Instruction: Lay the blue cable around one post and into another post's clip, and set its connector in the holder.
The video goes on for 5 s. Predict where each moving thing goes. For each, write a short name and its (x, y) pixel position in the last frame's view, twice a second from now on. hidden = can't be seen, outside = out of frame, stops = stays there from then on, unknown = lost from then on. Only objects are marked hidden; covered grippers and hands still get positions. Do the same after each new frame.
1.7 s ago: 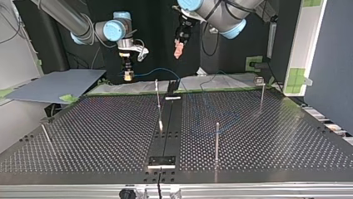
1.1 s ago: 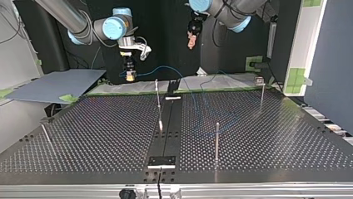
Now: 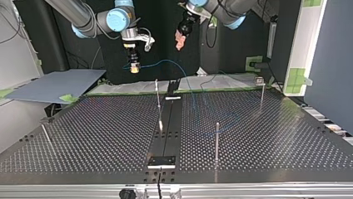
robot's left gripper: (180, 38) (175, 42) (170, 52) (167, 53) (163, 54) (165, 58) (168, 63) (169, 64) (167, 65) (167, 67) (169, 70)
robot's right gripper: (136, 68) (137, 67) (139, 66) (137, 67) (138, 67) (138, 66) (137, 66) (133, 66) (129, 67) (123, 72) (121, 77)

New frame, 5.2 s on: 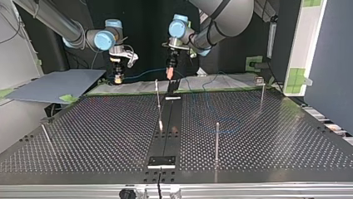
robot's left gripper: (170, 72) (169, 78) (169, 81) (171, 81) (171, 81) (170, 84) (172, 84) (172, 85) (173, 88) stops
robot's right gripper: (120, 79) (117, 80) (116, 80) (112, 81) (111, 81) (110, 82) (109, 82) (111, 81) (110, 84) (109, 87) (109, 87)

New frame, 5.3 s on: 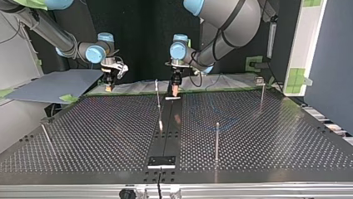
robot's left gripper: (175, 89) (176, 93) (177, 94) (178, 94) (173, 88) (168, 82) (165, 83) (165, 79) (163, 78) (155, 74) (155, 74)
robot's right gripper: (110, 87) (110, 90) (108, 93) (107, 94) (109, 93) (109, 91) stops

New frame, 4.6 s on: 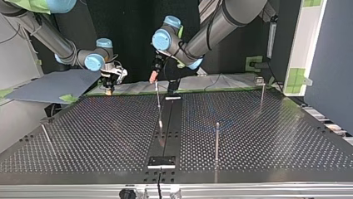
robot's left gripper: (155, 74) (155, 74) (154, 72) (165, 70) (177, 75) (189, 85) (209, 94) (224, 104) (229, 105) (224, 106) (229, 111)

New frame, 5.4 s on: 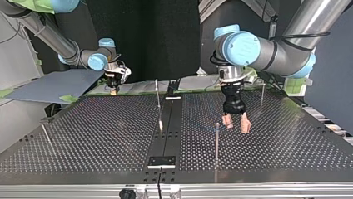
blue cable: (191, 105) (190, 105) (190, 106) (189, 106) (187, 106) (186, 106) (184, 106) (182, 107) (180, 106) (178, 106) (176, 105)
robot's left gripper: (236, 120) (229, 126) (231, 133) (225, 129) stops
robot's right gripper: (115, 90) (116, 91) (114, 91) (111, 91) (107, 91) (101, 96) (95, 101) (83, 106) (70, 115) (58, 117) (70, 103)

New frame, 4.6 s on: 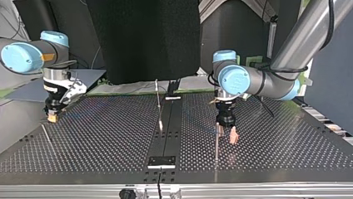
robot's right gripper: (57, 115) (70, 102) (62, 105) (54, 108) (43, 107) (44, 110) (38, 112) (41, 114) (43, 114) (46, 116) (45, 117)

